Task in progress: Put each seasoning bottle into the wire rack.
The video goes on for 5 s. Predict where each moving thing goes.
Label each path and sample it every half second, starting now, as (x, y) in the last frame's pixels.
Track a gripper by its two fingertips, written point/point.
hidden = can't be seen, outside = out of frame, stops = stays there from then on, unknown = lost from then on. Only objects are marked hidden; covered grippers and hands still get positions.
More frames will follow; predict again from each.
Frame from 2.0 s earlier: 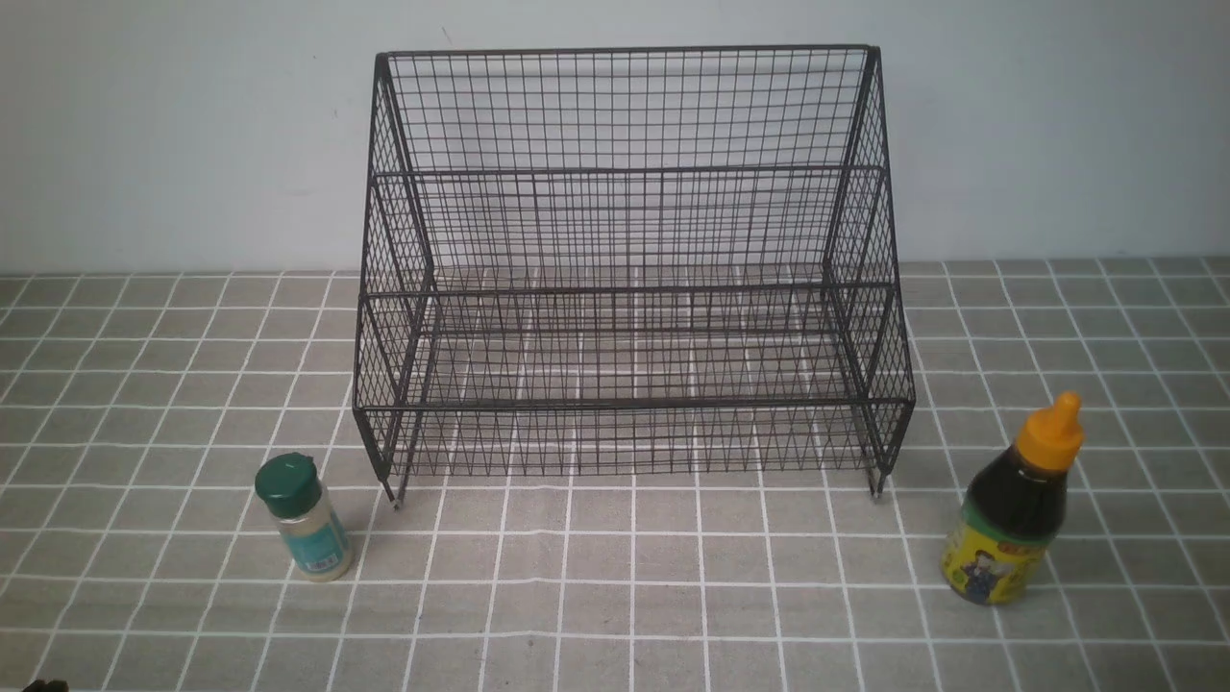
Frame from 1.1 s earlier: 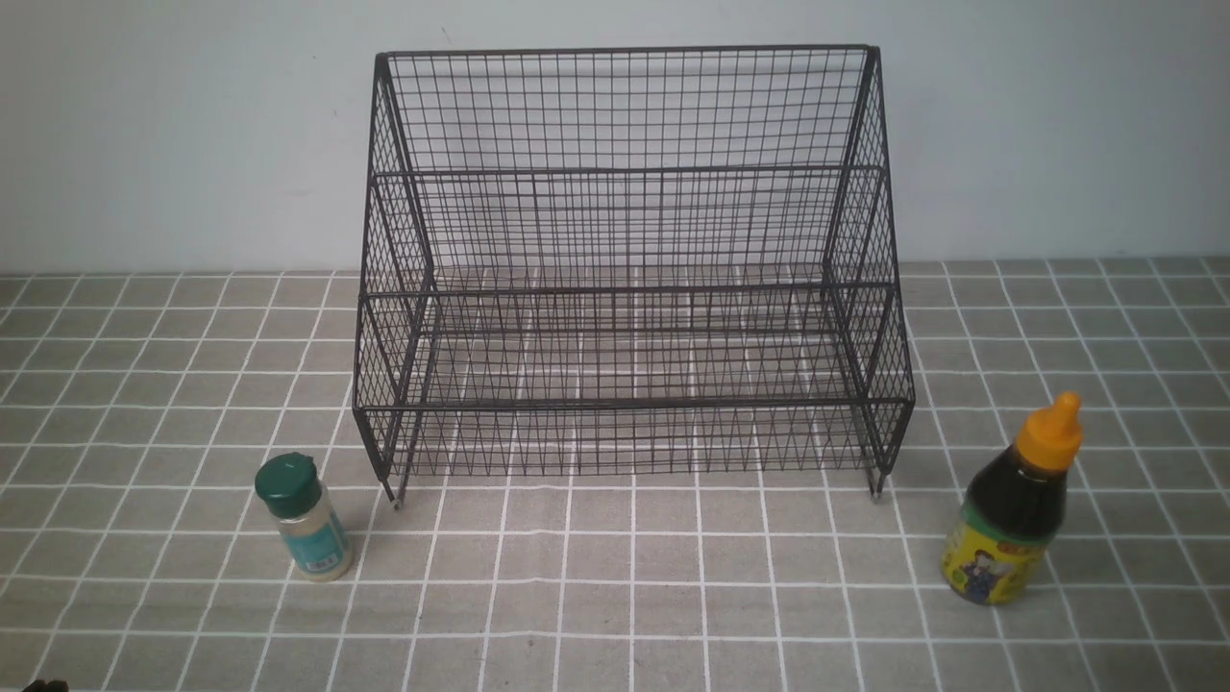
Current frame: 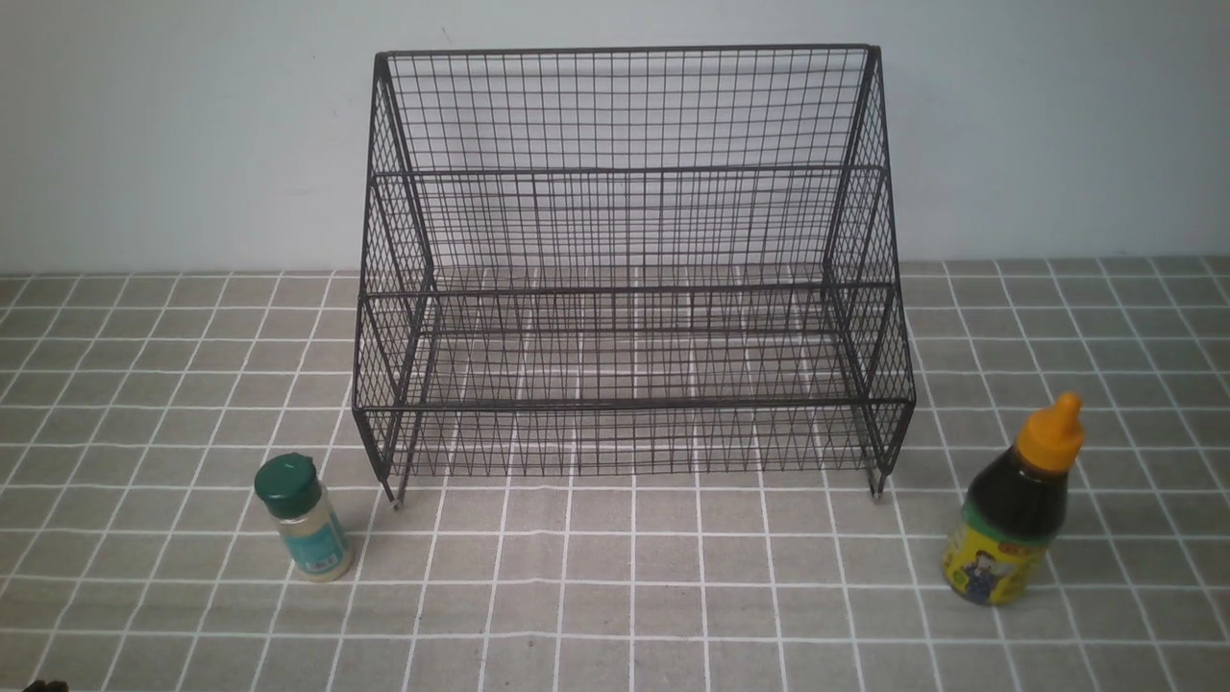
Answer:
dark sauce bottle with orange cap: (1011, 515) (1011, 515) (1011, 515) (1034, 517) (928, 318) (861, 270) (818, 324) (790, 359) stops
robot's right gripper: outside (1156, 354)/(1220, 354) (996, 410)/(1095, 402) (1021, 458)/(1072, 452) (1003, 137)/(1062, 123) (797, 222)/(844, 207) (772, 295)/(815, 283) (902, 17)/(985, 4) outside outside outside

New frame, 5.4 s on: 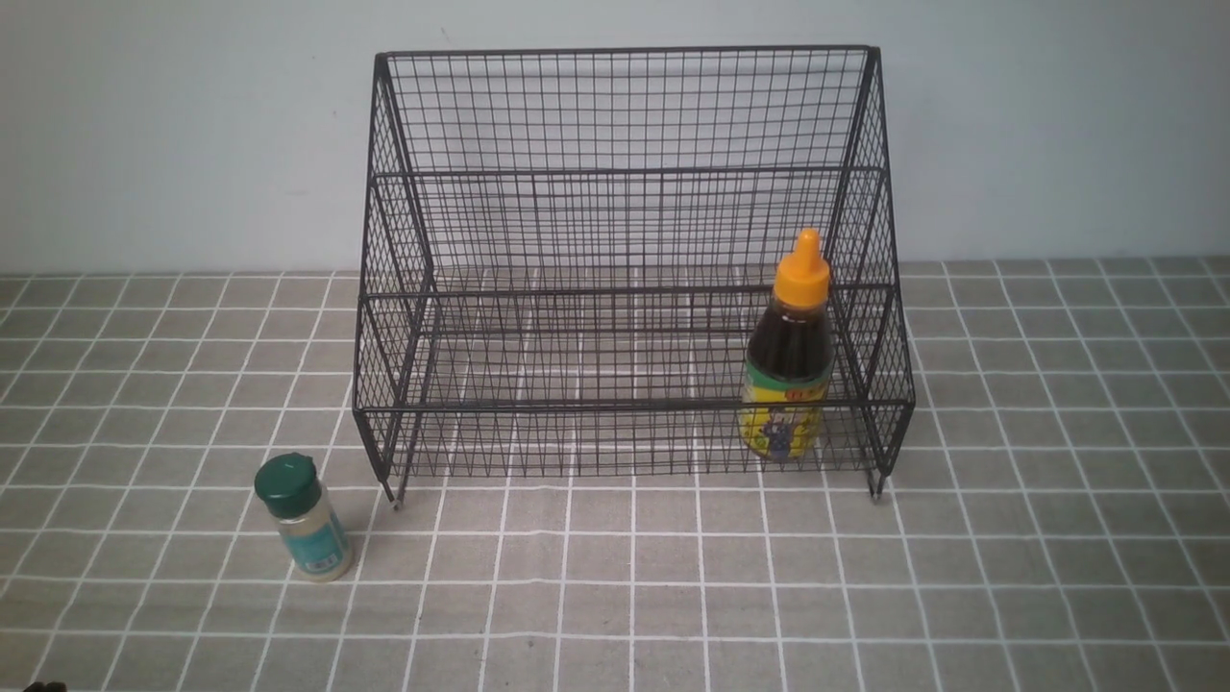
small shaker with green cap: (302, 515) (302, 515) (302, 515) (302, 515) (302, 515) (302, 515) (300, 519) (295, 530) (291, 540) (300, 408) (330, 323)
robot's left gripper: outside outside outside outside outside (161, 530)/(161, 530) (250, 467)/(252, 467) (270, 447)/(346, 475) (295, 492)/(342, 504) (220, 395)/(277, 407) (344, 273)/(396, 279)

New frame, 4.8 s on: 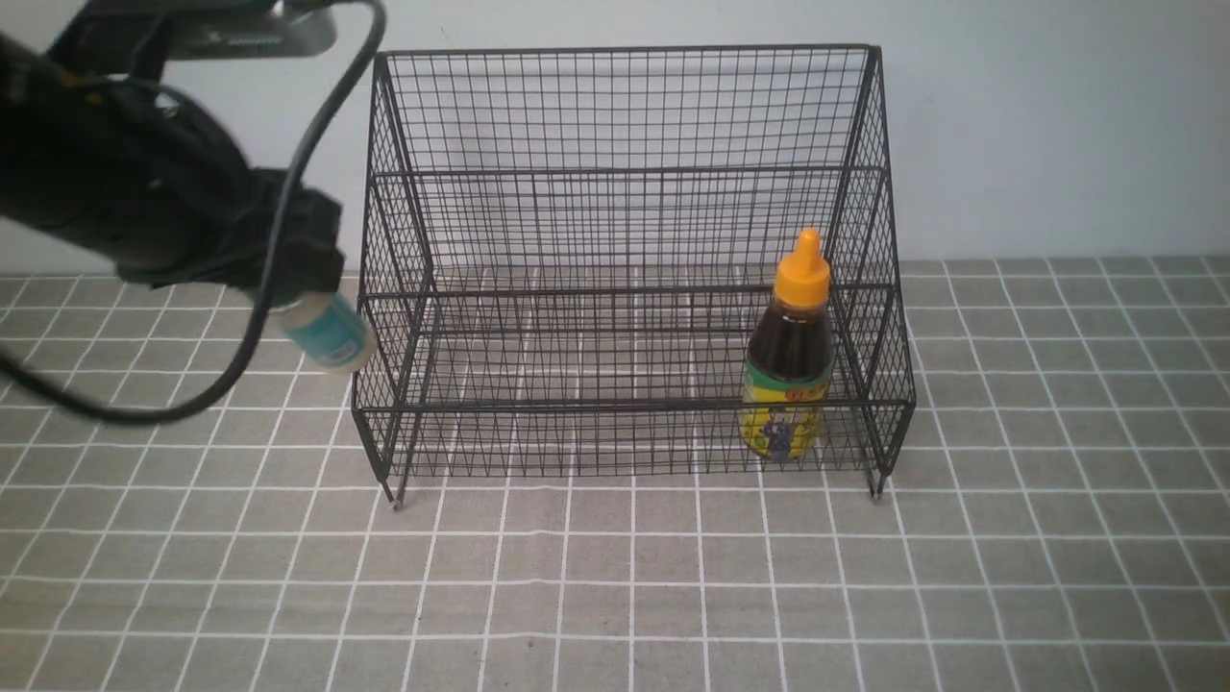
small shaker with green cap: (307, 308) (364, 345) (420, 383) (454, 406) stops
robot's left gripper: (267, 268)/(325, 271) (429, 325)/(477, 337) (447, 375)/(492, 392) (423, 319)/(467, 337) (201, 195)/(201, 195) (31, 466)/(31, 466) outside outside outside stops

